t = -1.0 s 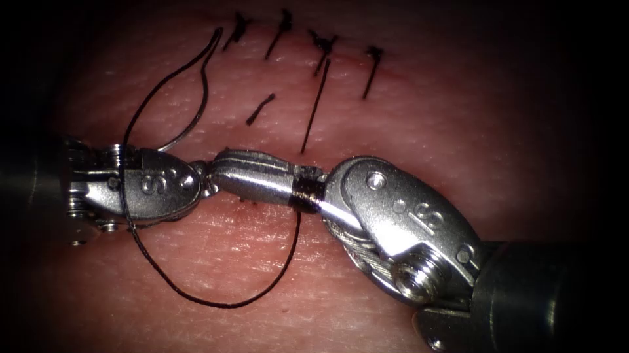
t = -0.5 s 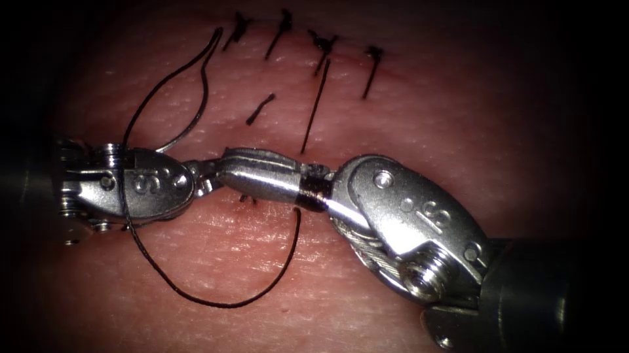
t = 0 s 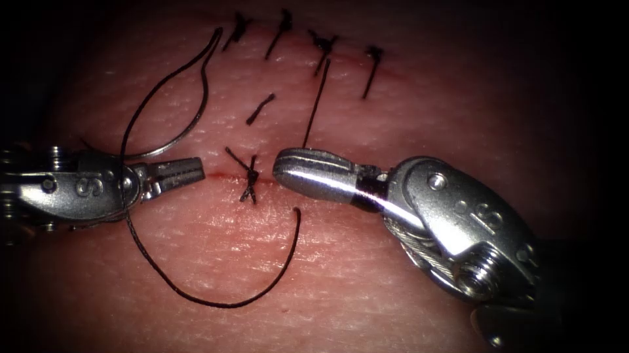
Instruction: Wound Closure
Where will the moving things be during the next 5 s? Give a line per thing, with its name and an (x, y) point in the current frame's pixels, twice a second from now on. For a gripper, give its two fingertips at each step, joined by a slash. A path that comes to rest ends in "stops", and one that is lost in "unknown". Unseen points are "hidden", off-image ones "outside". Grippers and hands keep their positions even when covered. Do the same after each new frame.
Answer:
curved suture needle: (160, 129) (160, 129) (160, 129) (160, 129) (160, 129) (163, 130) (174, 134) stops
black suture thread: (209, 180) (209, 180) (209, 180) (210, 178) (210, 174) (207, 184) (212, 198) (223, 198) (236, 197) (257, 195) (268, 203)
left gripper: (200, 163)/(203, 175) (163, 119)/(183, 178) (126, 75)/(162, 181) (137, 58)/(167, 147) (181, 60)/(189, 87) (184, 87)/(186, 103) (192, 118)/(195, 135) (215, 112)/(218, 128) (212, 97)/(221, 142) (188, 66)/(215, 182) (211, 36)/(234, 175)
right gripper: (276, 158)/(273, 173) (307, 162)/(303, 179) (338, 166)/(333, 185) (348, 169)/(343, 188) (344, 170)/(340, 188) (342, 179)/(337, 206) (335, 219)/(323, 296) (247, 265)/(238, 349) (218, 284)/(212, 345) (286, 302)/(284, 326) (312, 331)/(310, 347)

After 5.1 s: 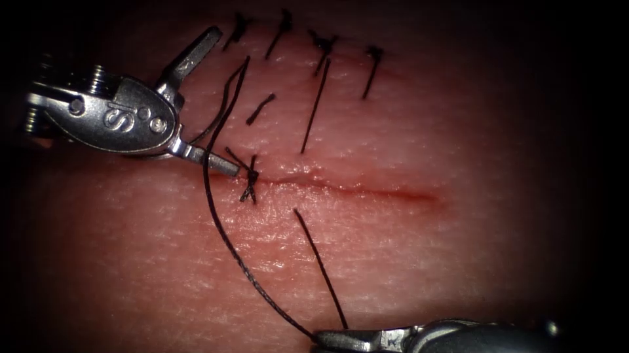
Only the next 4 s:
curved suture needle: (178, 134) (178, 134) (178, 134) (167, 145) (146, 170) (134, 194) stops
black suture thread: (269, 205) (276, 208) (277, 207) (261, 204) (234, 207) (226, 225) (248, 216) (248, 207) (251, 202)
left gripper: (217, 30)/(239, 172) (251, 39)/(263, 153) (254, 68)/(259, 134) (189, 125)/(189, 139) (92, 170)/(92, 184) (78, 204)/(78, 219) (106, 166)/(107, 181) (112, 151)/(113, 166) (119, 144)/(120, 160)
right gripper: (314, 337)/(313, 352) (326, 342)/(324, 352) (331, 342)/(329, 352) (347, 313)/(344, 327) (367, 271)/(364, 287) (376, 266)/(374, 281) (392, 234)/(369, 330) (459, 190)/(438, 286) (395, 101)/(392, 116)

